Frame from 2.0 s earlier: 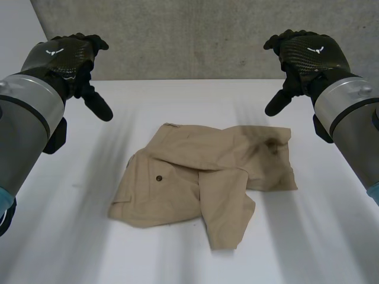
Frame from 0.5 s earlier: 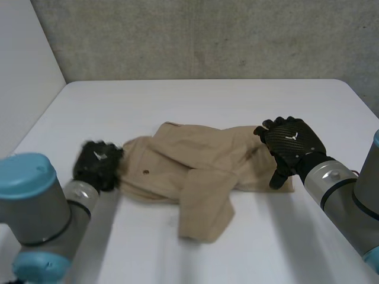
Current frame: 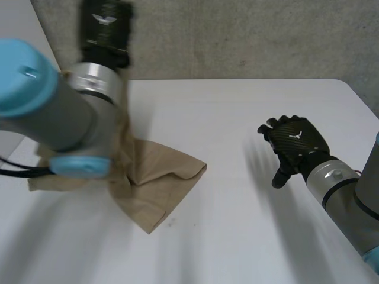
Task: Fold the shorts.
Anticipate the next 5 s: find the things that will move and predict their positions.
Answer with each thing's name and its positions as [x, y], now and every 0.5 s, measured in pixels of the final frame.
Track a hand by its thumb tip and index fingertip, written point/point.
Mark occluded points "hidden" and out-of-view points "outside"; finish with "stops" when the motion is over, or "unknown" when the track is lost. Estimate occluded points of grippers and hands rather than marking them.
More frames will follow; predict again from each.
khaki shorts: [117, 163] [194, 193] [191, 197] [189, 197] [191, 183] [200, 151] [207, 24] [195, 112] [195, 155] [191, 196] [191, 193]
left black-gloved robot hand: [126, 59]/[130, 15] [243, 196]/[281, 144] [164, 247]/[182, 185] [128, 266]/[136, 210] [127, 204]/[132, 172] [123, 108]/[128, 83] outside [140, 118]/[143, 97] [124, 197]/[141, 158] [102, 263]/[136, 202] [137, 151]/[152, 118]
right black-gloved robot hand: [276, 185]/[259, 130] [313, 158]/[306, 104] [294, 201]/[261, 157] [275, 210]/[244, 180] [271, 170]/[254, 152] [284, 111]/[268, 89] outside [253, 120]/[246, 102] [273, 184]/[258, 164] [299, 238]/[275, 215] [290, 228]/[271, 204]

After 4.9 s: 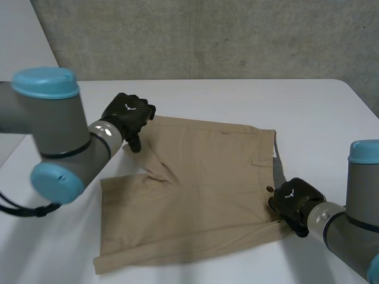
khaki shorts: [191, 193] [191, 192] [190, 192] [190, 192] [190, 193] [190, 192] [191, 189] [194, 182] [204, 137] [207, 140] [204, 140]
left black-gloved robot hand: [137, 150]/[152, 115] [137, 160]/[153, 134] [131, 161]/[144, 142] [123, 161]/[137, 140] [113, 162]/[125, 140] [107, 183]/[119, 159] [109, 233]/[122, 202] [117, 234]/[128, 199] [141, 106]/[146, 83] [148, 118]/[157, 76] [142, 112]/[148, 63]
right black-gloved robot hand: [290, 228]/[271, 204] [289, 227]/[271, 204] [289, 227]/[271, 204] [288, 227]/[270, 205] [287, 227]/[269, 205] [286, 221]/[268, 197] [283, 206]/[267, 181] [281, 190]/[267, 163] [277, 117]/[267, 91] [263, 116]/[251, 75] [237, 129]/[224, 95]

